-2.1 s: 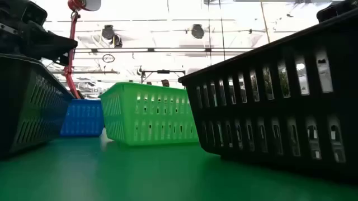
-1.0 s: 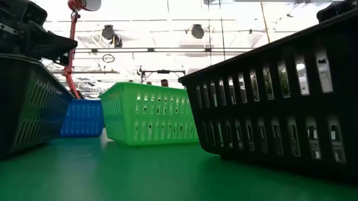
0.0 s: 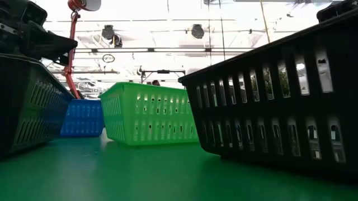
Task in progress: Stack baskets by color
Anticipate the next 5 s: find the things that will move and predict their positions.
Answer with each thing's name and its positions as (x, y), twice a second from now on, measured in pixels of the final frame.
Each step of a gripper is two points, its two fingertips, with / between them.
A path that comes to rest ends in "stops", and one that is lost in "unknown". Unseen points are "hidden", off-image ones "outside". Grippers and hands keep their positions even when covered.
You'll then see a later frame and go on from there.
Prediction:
robot's left gripper: (74, 43)/(73, 42) (74, 43)/(73, 42) (78, 30)/(77, 29) outside outside outside outside outside outside outside outside
robot's right gripper: (282, 60)/(282, 60) (282, 60)/(282, 60) (282, 60)/(282, 60) (282, 60)/(282, 60) (282, 60)/(282, 60) (282, 60)/(282, 60) (281, 48)/(281, 48) (285, 2)/(285, 2) outside outside outside

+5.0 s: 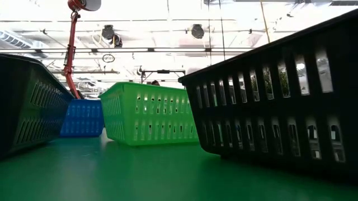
blue plastic basket: (77, 118) (77, 118) (77, 118) (77, 118) (77, 118) (77, 118) (78, 118) (78, 118) (80, 78) (80, 61) (82, 73)
robot's left gripper: outside outside outside (110, 15)/(114, 11) (53, 47)/(64, 44) (43, 84)/(50, 82) (55, 105)/(55, 104) (57, 111)/(56, 110) (74, 65)/(74, 65) (87, 53)/(87, 53) (84, 65)/(84, 65)

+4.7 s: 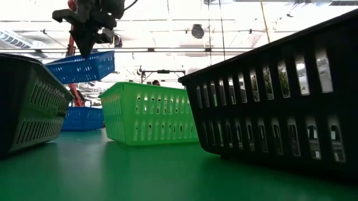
blue plastic basket: (81, 67) (83, 78) (85, 90) (84, 100) (81, 107) (78, 111) (75, 114) (73, 116) stops
robot's left gripper: (86, 59)/(86, 59) (85, 75)/(85, 74) (86, 83)/(86, 83) (82, 91)/(82, 90) (79, 97)/(78, 97) (80, 99)/(80, 99) (79, 103)/(77, 102) (87, 91)/(84, 90) (101, 48)/(100, 44) (128, 20)/(131, 11) (160, 16)/(165, 4)
robot's right gripper: outside outside outside outside outside outside outside outside outside (298, 13)/(299, 22) outside

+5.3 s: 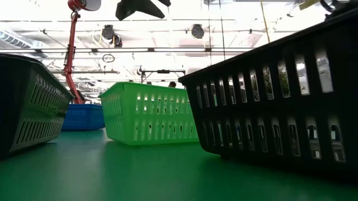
green plastic basket: hidden hidden (346, 82) (283, 43) (224, 36) (200, 39) (181, 41) (179, 42) (181, 43) (179, 46) (176, 50)
robot's left gripper: (164, 17)/(169, 6) (165, 17)/(169, 6) (168, 19)/(172, 8) (177, 2)/outside (159, 15)/outside (157, 17)/(165, 6) (155, 24)/(168, 15) (166, 31)/(179, 26) (170, 34)/(171, 34) (167, 39)/(167, 39) (167, 40)/(167, 40)
robot's right gripper: outside outside outside (296, 47)/(297, 47) (230, 49)/(230, 50) (200, 47)/(201, 48) (196, 47)/(196, 47) (194, 47)/(195, 47) (192, 45)/(194, 47) (187, 37)/(193, 49) (192, 35)/(200, 55)

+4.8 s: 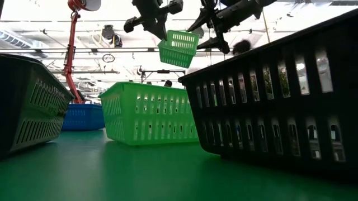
green plastic basket: (178, 49) (173, 53) (146, 66) (147, 79) (148, 92) (149, 105) (150, 107) (152, 110) stops
robot's left gripper: (167, 40)/(167, 40) (160, 44)/(161, 44) (136, 55)/(137, 55) (134, 69)/(134, 69) (132, 83)/(132, 83) (123, 86)/(123, 85) (120, 91)/(121, 91) (121, 94)/(122, 94) (121, 102)/(122, 101) (119, 102)/(127, 97) (133, 76)/(139, 70)
robot's right gripper: (188, 33)/(194, 49) (194, 30)/(205, 53) (219, 11)/(222, 38) outside/(232, 25) (225, 0)/(229, 28) (219, 6)/(225, 31) (210, 9)/(215, 35) (209, 9)/(215, 35) (209, 9)/(215, 35) (209, 9)/(215, 35) (210, 12)/(217, 39)

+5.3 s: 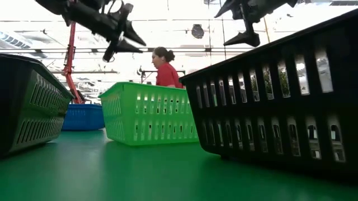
black plastic basket: (22, 104) (22, 104) (22, 104) (22, 104) (22, 104) (31, 108) (111, 26) (157, 28) (169, 29) (174, 26) (178, 21)
robot's left gripper: (143, 52)/(147, 45) (149, 16)/(151, 6) (58, 40)/(50, 12) (36, 86)/(21, 73) (32, 107)/(28, 104) (38, 104)/(38, 104) (97, 46)/(97, 45) (140, 41)/(141, 41) (147, 37)/(147, 37) (152, 33)/(152, 33) (156, 37)/(157, 36)
robot's right gripper: (215, 21)/(223, 47) (237, 17)/(239, 47) (251, 6)/(247, 38) (254, 2)/(249, 35) outside/(251, 32) (254, 1)/(251, 33) (247, 16)/(249, 41) (243, 24)/(250, 45) stops

